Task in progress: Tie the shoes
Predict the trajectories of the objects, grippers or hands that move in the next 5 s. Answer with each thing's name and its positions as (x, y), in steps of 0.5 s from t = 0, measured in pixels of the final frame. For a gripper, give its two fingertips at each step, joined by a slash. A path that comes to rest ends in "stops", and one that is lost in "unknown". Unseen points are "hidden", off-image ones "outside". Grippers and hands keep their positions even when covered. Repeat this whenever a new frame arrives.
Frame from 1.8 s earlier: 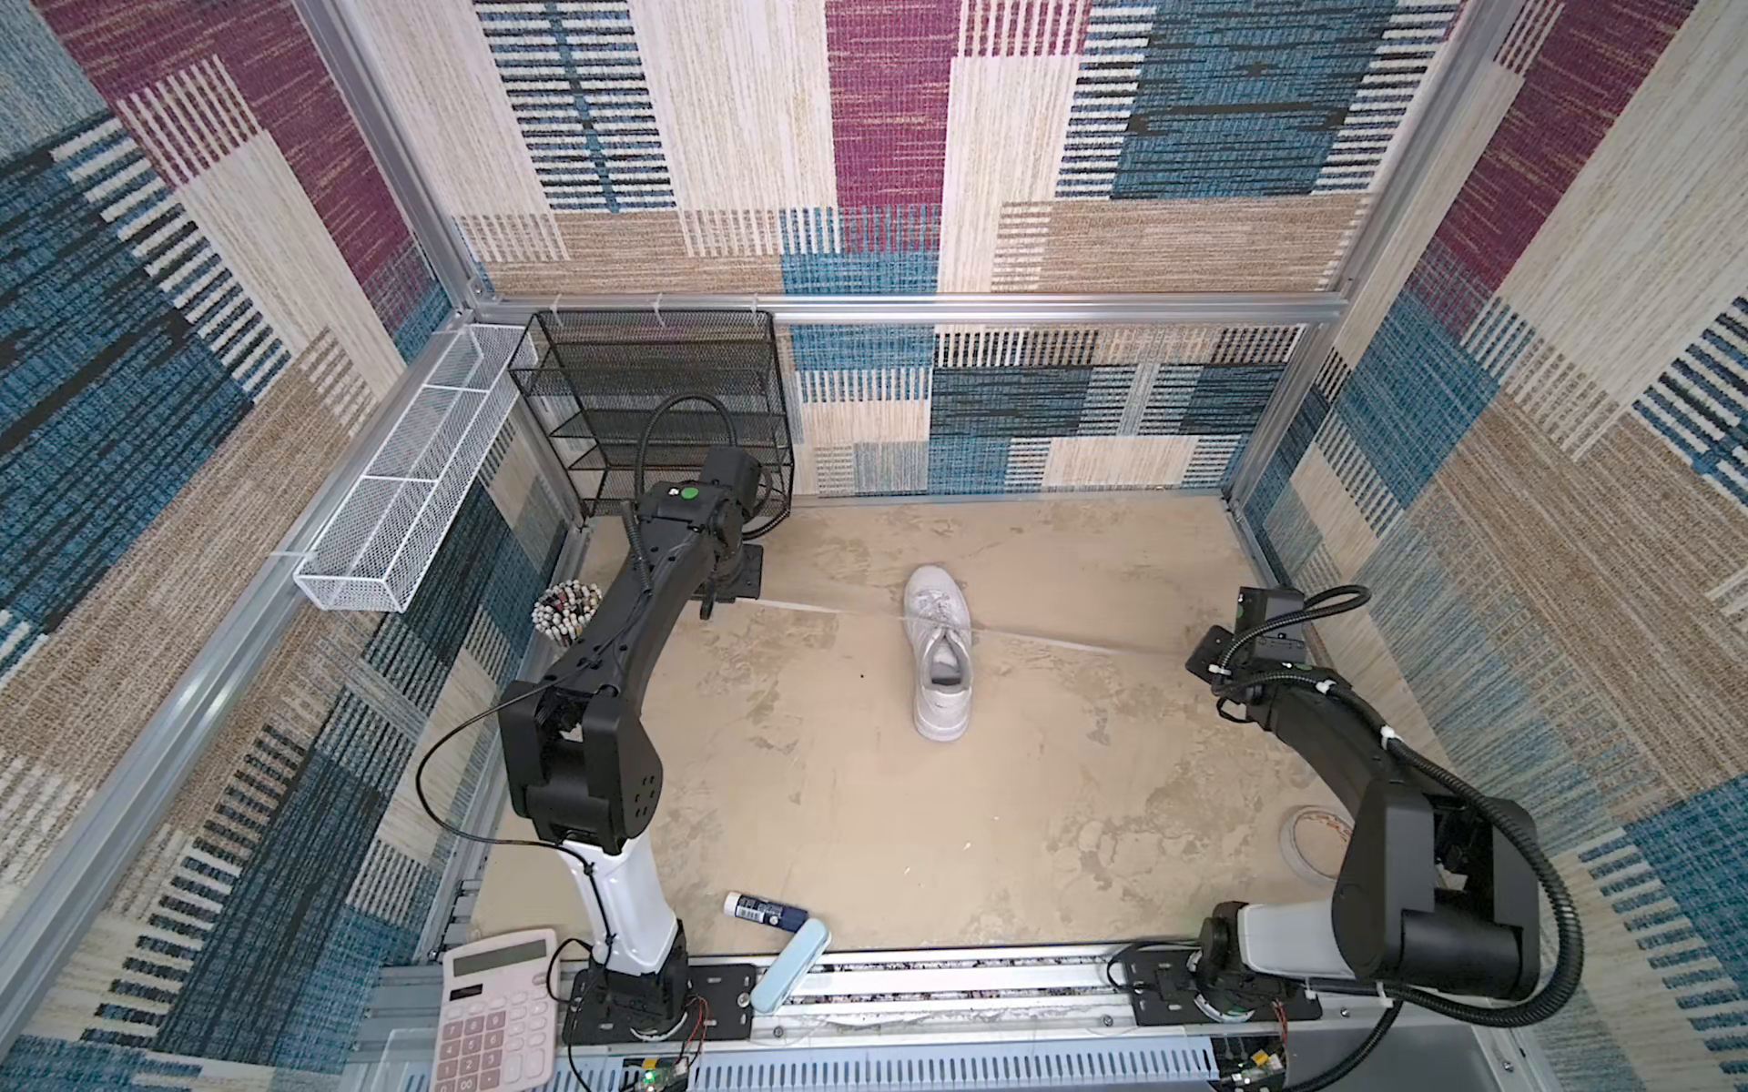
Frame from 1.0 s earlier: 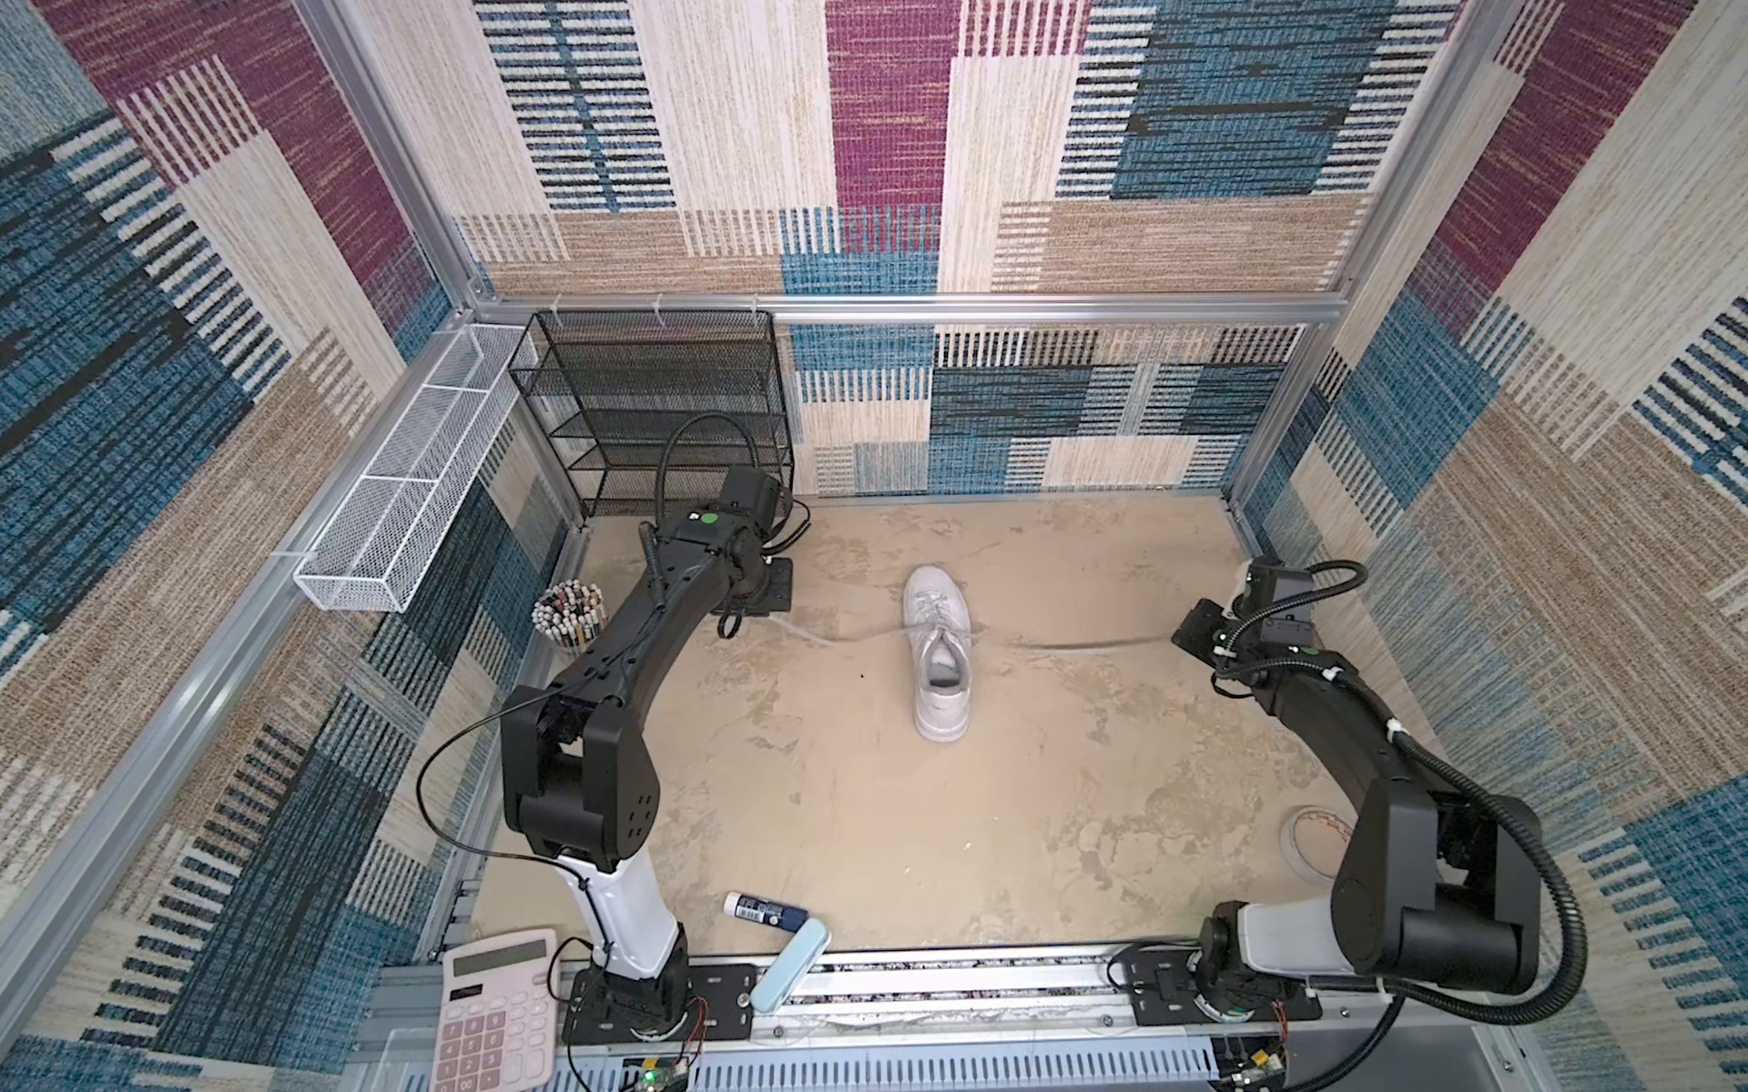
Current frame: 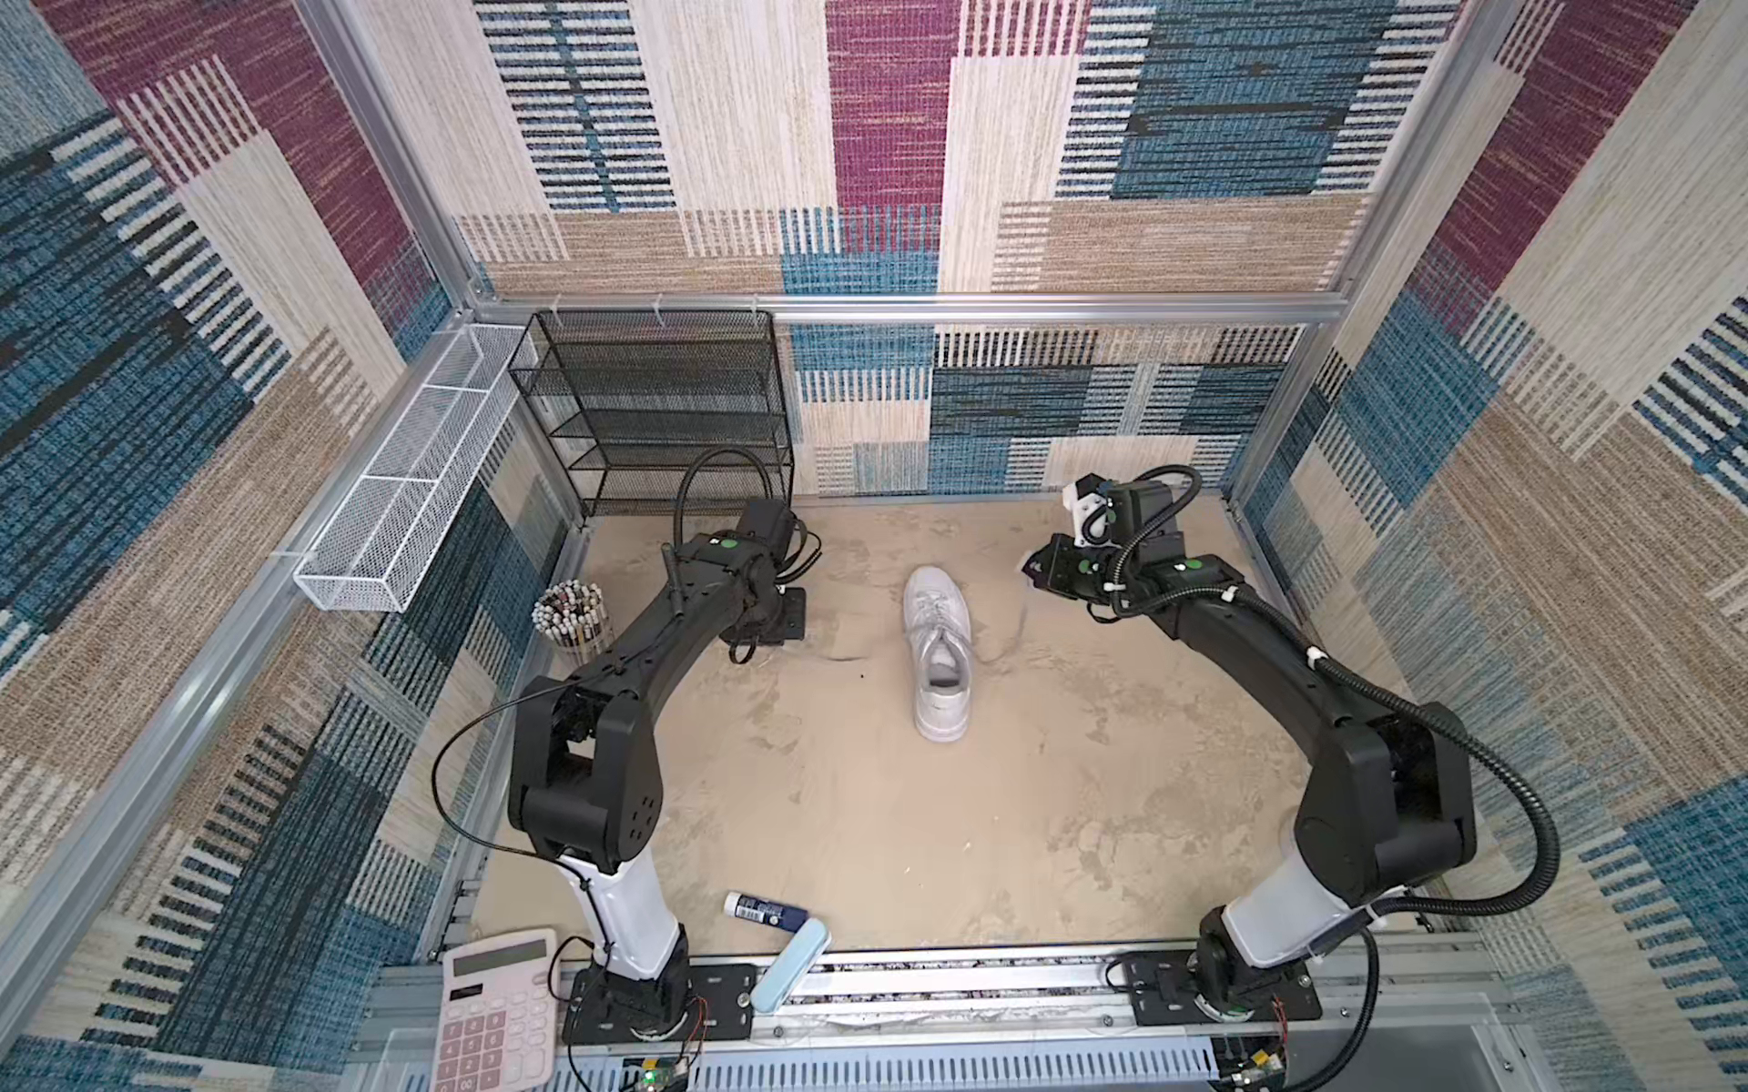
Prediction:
white shoelace: (923, 636) (909, 625) (893, 625) (888, 627) (881, 630) (879, 633) (879, 640) stops
robot's left gripper: (777, 635)/(777, 635) (781, 637)/(781, 637) (780, 653)/(780, 653) (778, 664)/(778, 664) (777, 671)/(777, 671) (778, 678)/(778, 678) (779, 685)/(779, 685) (790, 676)/(790, 676) (743, 660)/(777, 650) (840, 682)/(866, 678) (855, 665)/(880, 662)
robot's right gripper: (1021, 565)/(1022, 565) (926, 534)/(927, 534) (876, 546)/(877, 547) (838, 548)/(839, 548) (816, 577)/(817, 578) (806, 591)/(811, 593) (814, 552)/(854, 563) (928, 591)/(978, 593) (1012, 612)/(1062, 621) (1029, 603)/(1078, 614) (1026, 624)/(1071, 638)

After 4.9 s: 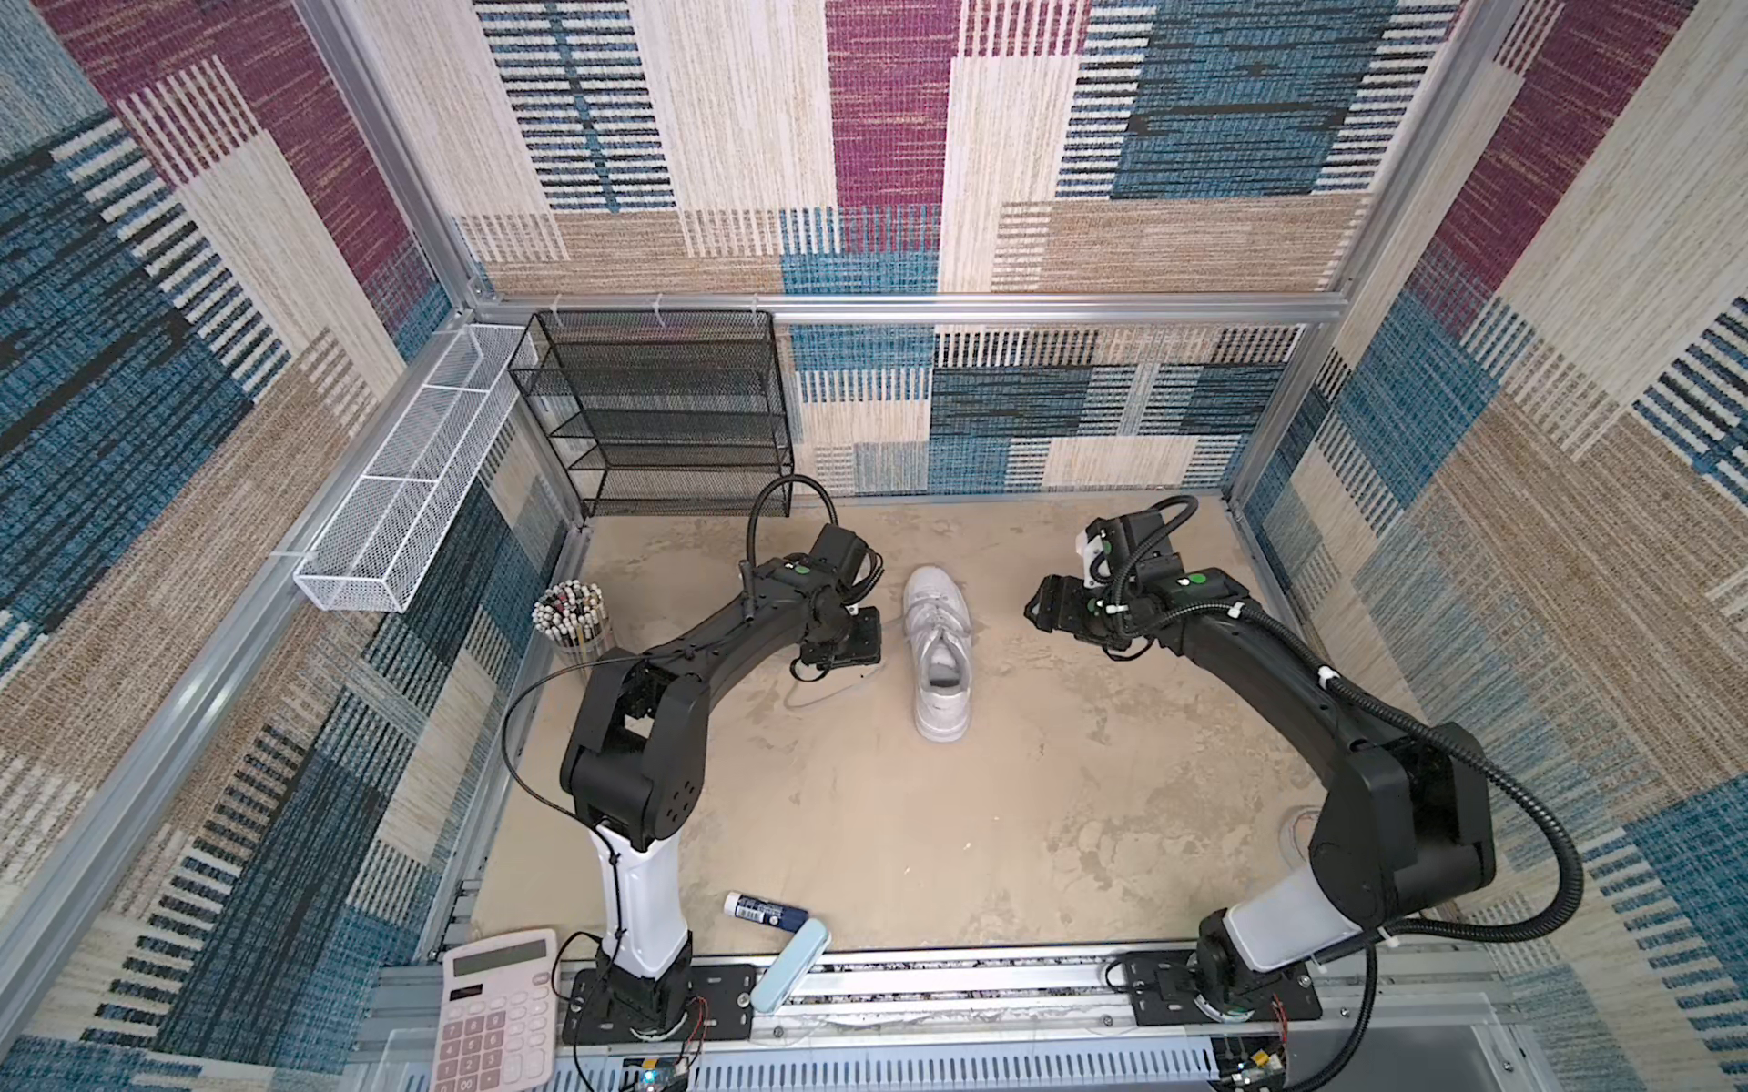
white shoelace: (874, 650) (874, 650) (875, 650) (876, 650) (877, 650) (877, 650) (879, 650) (894, 639) (912, 625) (926, 620) (931, 620)
robot's left gripper: (853, 661)/(879, 658) (865, 670)/(888, 667) (870, 673)/(889, 672) (878, 672)/(885, 672) (877, 668)/(878, 668) (872, 665)/(890, 668) (877, 669)/(889, 671) (893, 649)/(893, 649) (932, 574)/(932, 574) (959, 564)/(959, 564) (972, 586)/(972, 586)
robot's right gripper: (1027, 611)/(1073, 625) (1021, 636)/(1065, 650) (1021, 642)/(1065, 656) (1024, 650)/(1068, 665) (1027, 658)/(1069, 674) (1026, 657)/(1069, 673) (1025, 655)/(1068, 671) (1022, 653)/(1064, 669) (1011, 635)/(1051, 651) stops

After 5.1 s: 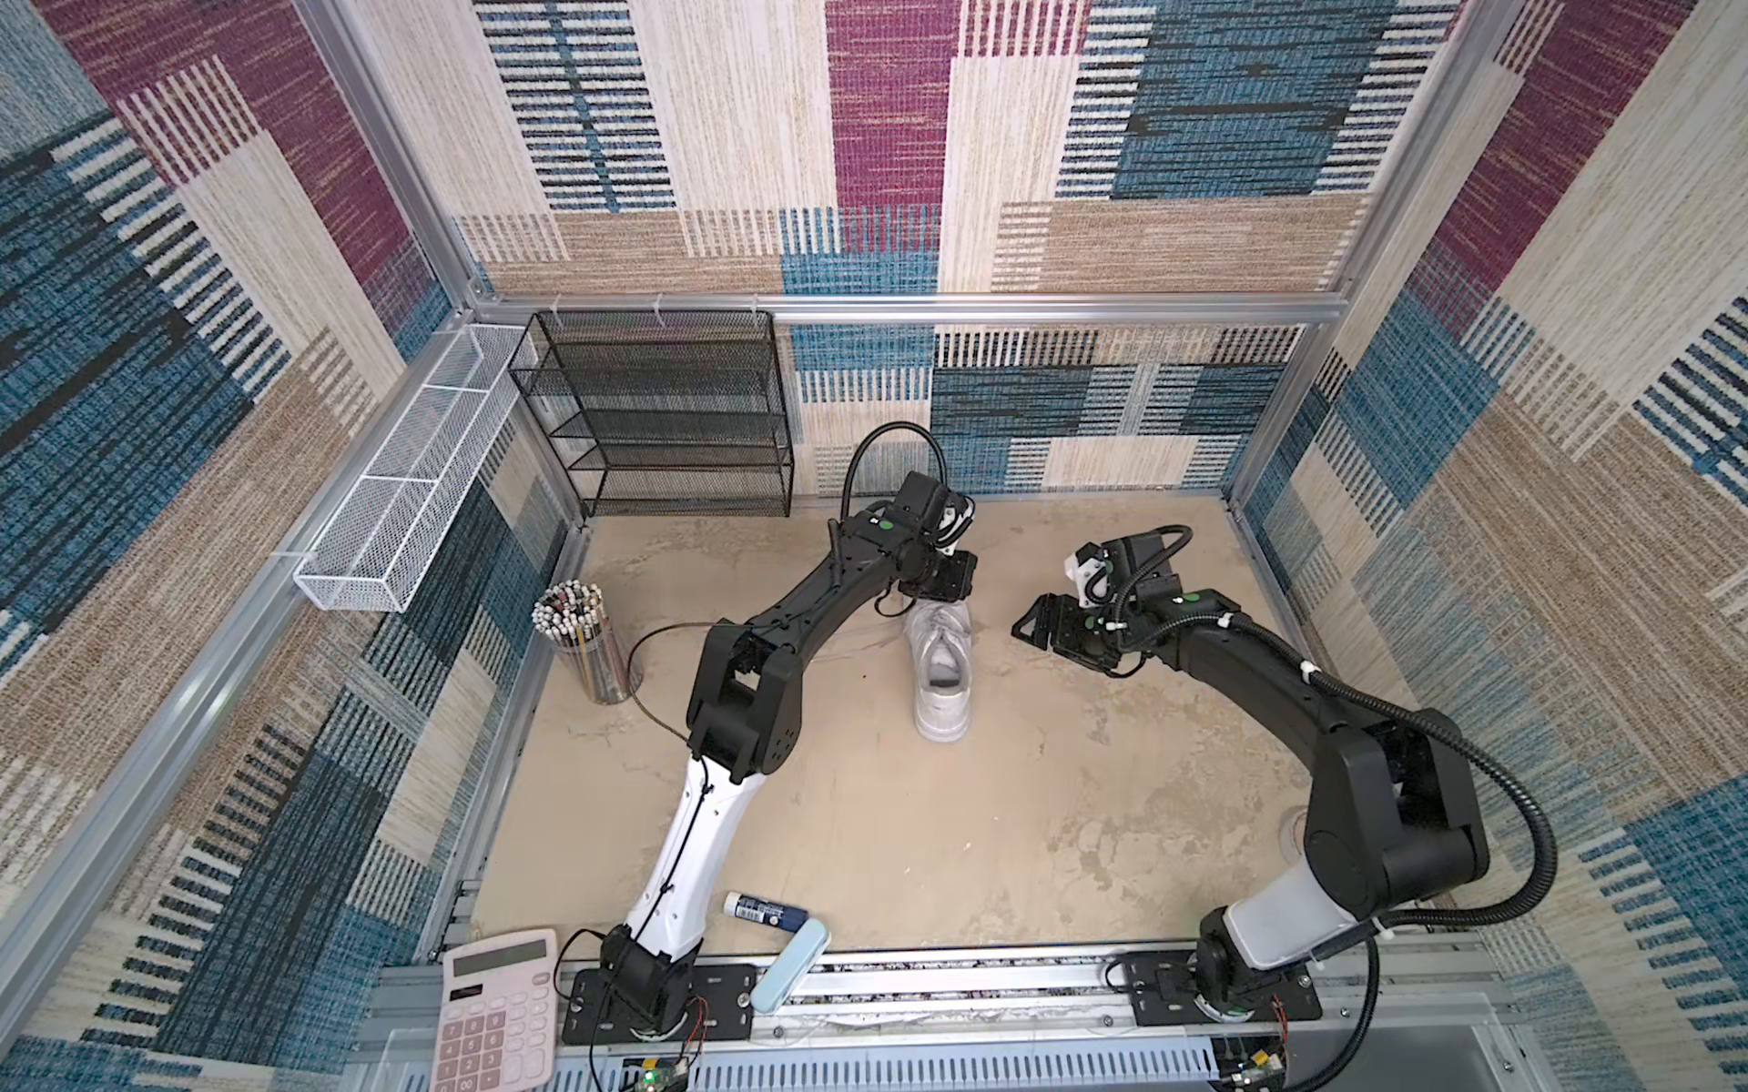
robot's left gripper: (971, 590)/(971, 590) (962, 581)/(982, 583) (938, 566)/(957, 565) (896, 596)/(907, 592) (892, 604)/(901, 599) (898, 603)/(907, 598) (898, 618)/(907, 611) (908, 620)/(915, 614) (916, 615)/(916, 615) (916, 602)/(916, 602) (913, 588)/(913, 588)
robot's right gripper: (1014, 631)/(1053, 647) (1010, 633)/(1048, 649) (1009, 631)/(1046, 648) (1005, 628)/(1042, 645) (1002, 628)/(1038, 646) (1000, 626)/(1036, 644) (1000, 628)/(1036, 645) (1000, 628)/(1036, 645) (1001, 627)/(1037, 644) (995, 612)/(1030, 628) (990, 606)/(1024, 623)

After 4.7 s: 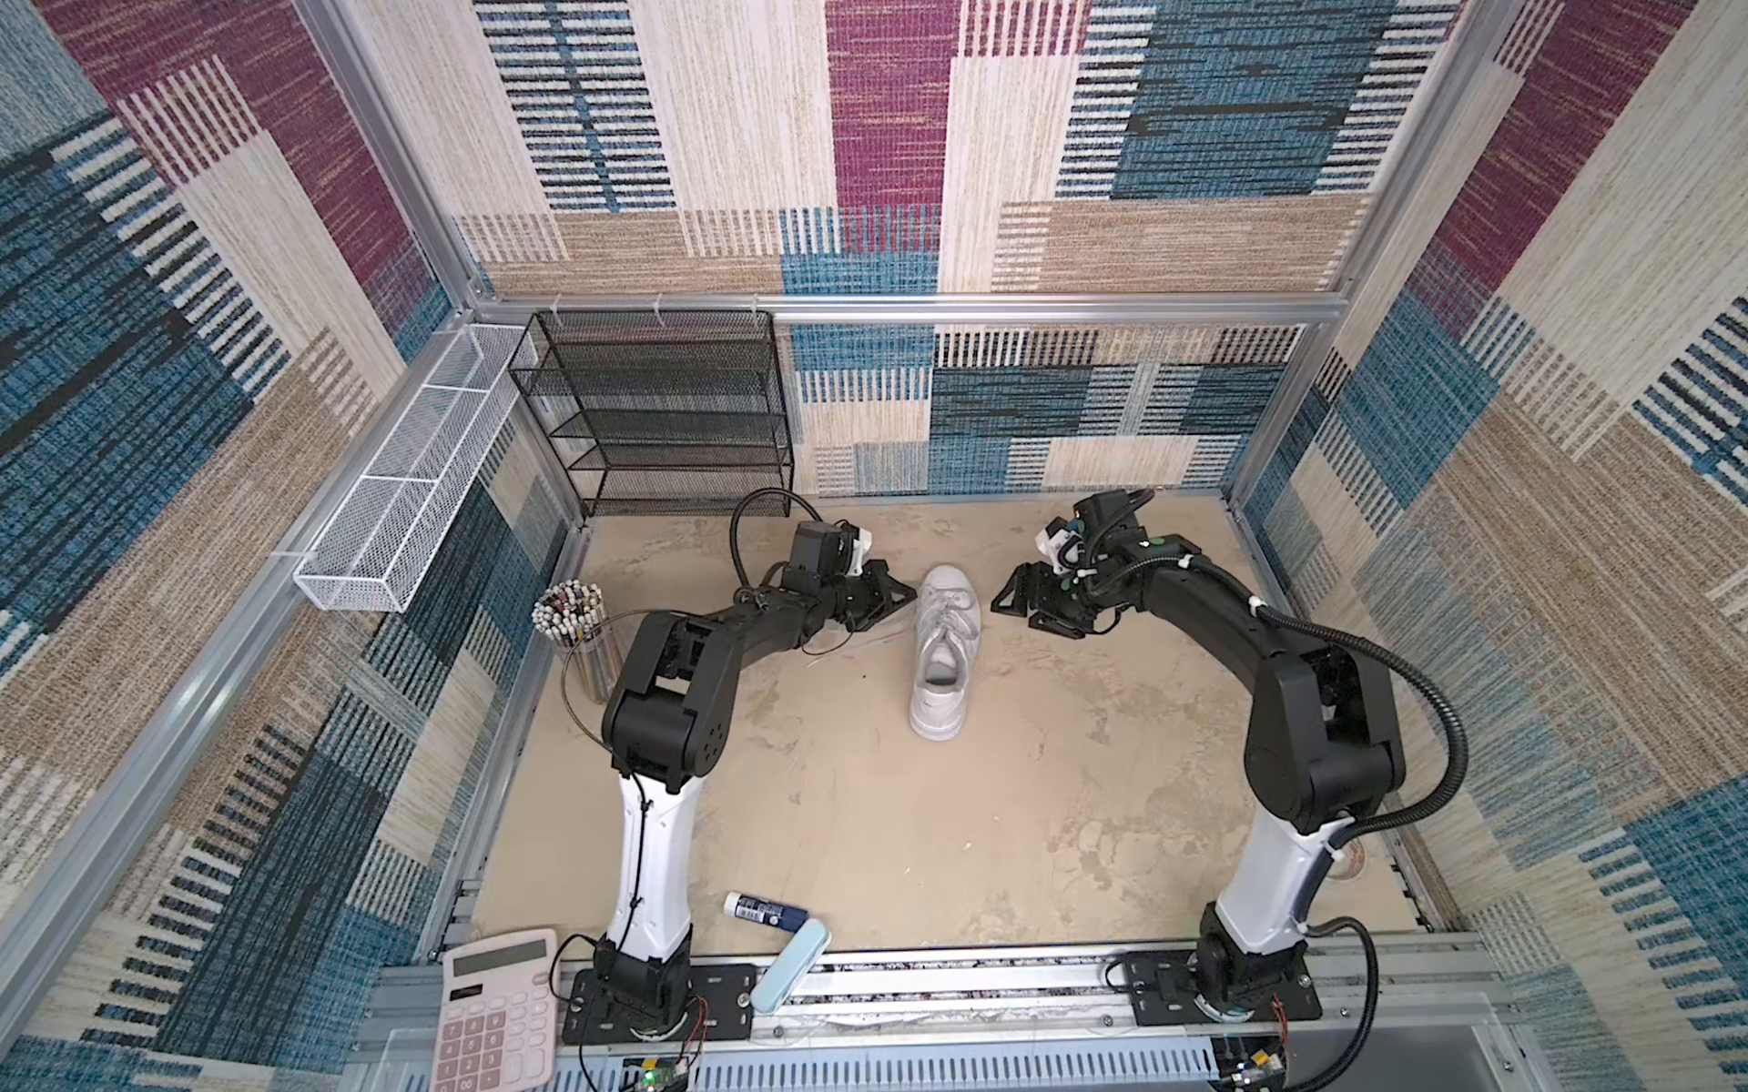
robot's right gripper: (994, 607)/(1029, 623) (986, 606)/(1019, 623) (980, 603)/(1010, 623) (986, 622)/(1007, 645) (996, 616)/(1017, 639) (1003, 619)/(1025, 642) (1004, 622)/(1026, 645) (1000, 627)/(1018, 651) (998, 642)/(998, 643) (973, 649)/(973, 650) (967, 628)/(967, 629)

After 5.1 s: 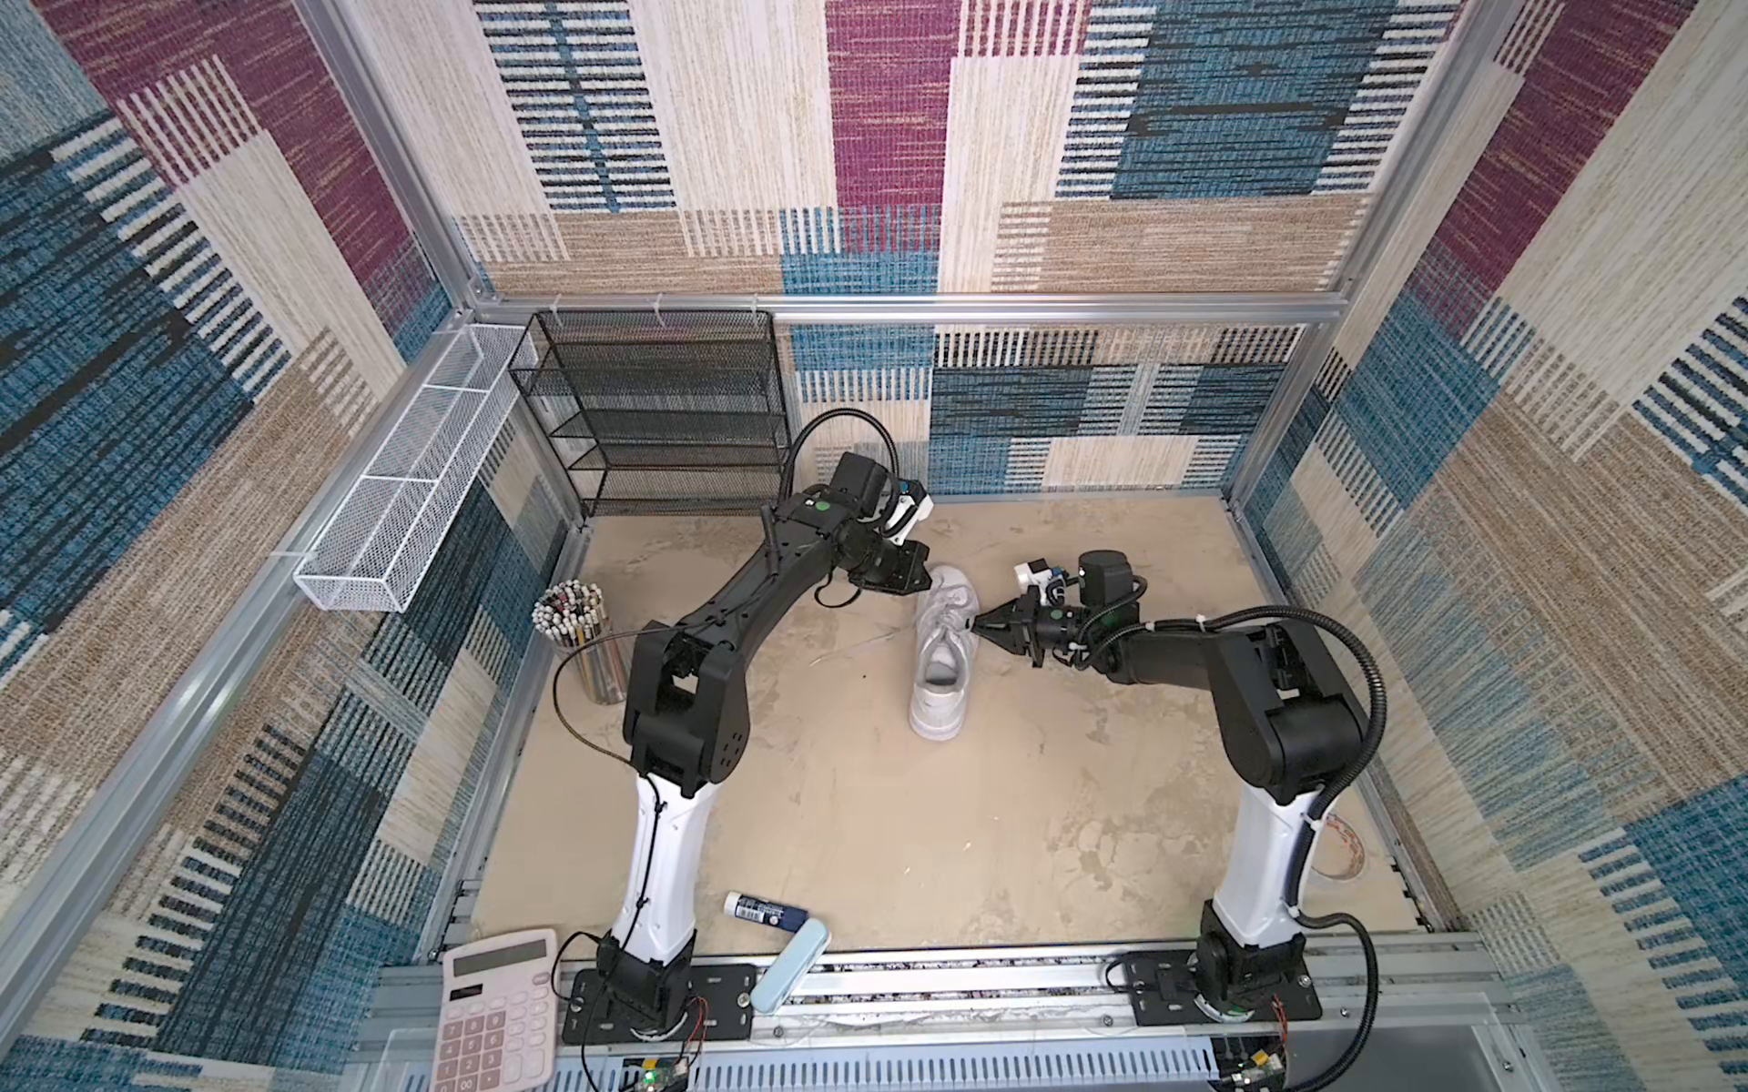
robot's left gripper: (930, 585)/(930, 585) (935, 594)/(935, 594) (931, 601)/(931, 601) (939, 612)/(939, 612) (936, 618)/(936, 618) (940, 625)/(940, 625) (945, 629)/(945, 629) (931, 617)/(948, 628) (916, 568)/(941, 577) (939, 581)/(968, 589) (944, 586)/(974, 598)

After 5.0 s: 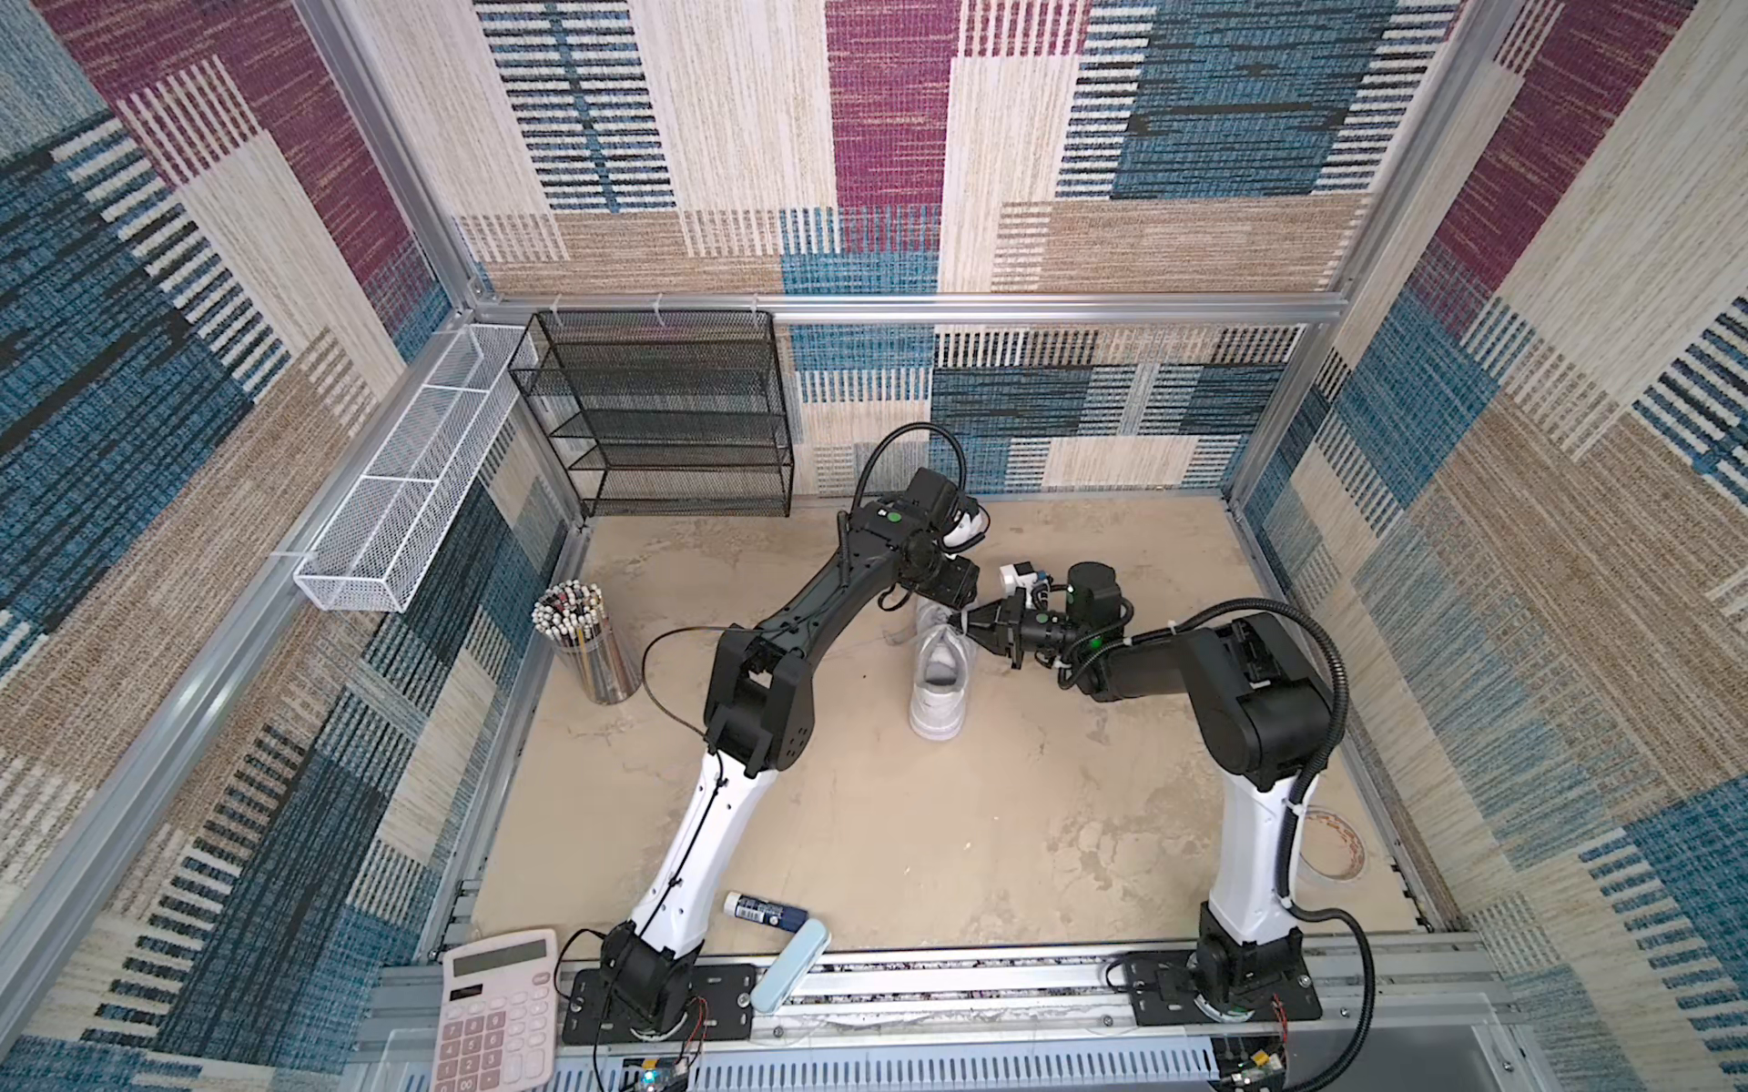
robot's left gripper: (944, 586)/(974, 598) (951, 586)/(967, 592) (960, 580)/(960, 580) (954, 569)/(954, 569) (951, 560)/(951, 560) (942, 561)/(942, 561) (937, 545)/(937, 545) (925, 542)/(925, 542) (911, 546)/(911, 546) (904, 549)/(904, 549) (895, 547)/(895, 547)
robot's right gripper: (950, 621)/(950, 622) (949, 623)/(949, 624) (955, 622)/(955, 623) (961, 626)/(961, 627) (978, 638)/(979, 639) (989, 655)/(989, 656) (998, 679)/(998, 679) (1012, 690)/(1012, 691) (1023, 694)/(1023, 694) (1034, 688)/(1034, 689) (1036, 687)/(1036, 687)

